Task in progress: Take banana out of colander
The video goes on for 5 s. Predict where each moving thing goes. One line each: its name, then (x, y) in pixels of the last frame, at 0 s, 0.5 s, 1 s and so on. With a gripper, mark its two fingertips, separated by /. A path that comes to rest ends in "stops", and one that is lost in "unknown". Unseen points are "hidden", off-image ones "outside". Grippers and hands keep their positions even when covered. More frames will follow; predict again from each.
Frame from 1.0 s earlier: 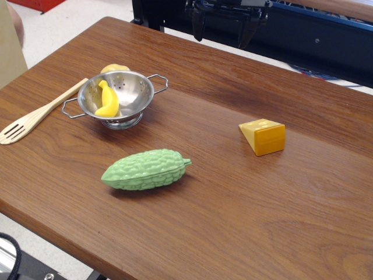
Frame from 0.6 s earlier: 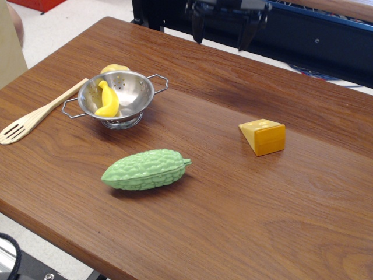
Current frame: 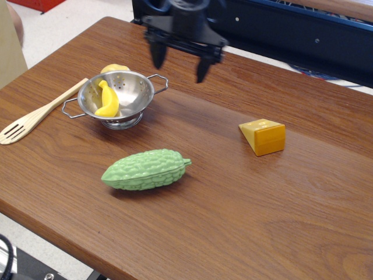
yellow toy banana: (108, 100) (108, 100) (108, 100) (108, 100) (108, 100) (114, 100) (123, 92) (134, 70) (177, 67) (201, 64) (198, 79)
black robot gripper: (158, 69)/(199, 82) (99, 65)/(143, 77) (85, 78)/(129, 89) (90, 94)/(133, 102) (96, 108)/(138, 111) (101, 111)/(135, 112) (113, 101)/(138, 103) (124, 79)/(150, 80) (168, 75)/(192, 76) (192, 71)/(213, 70) (188, 85)/(207, 83)

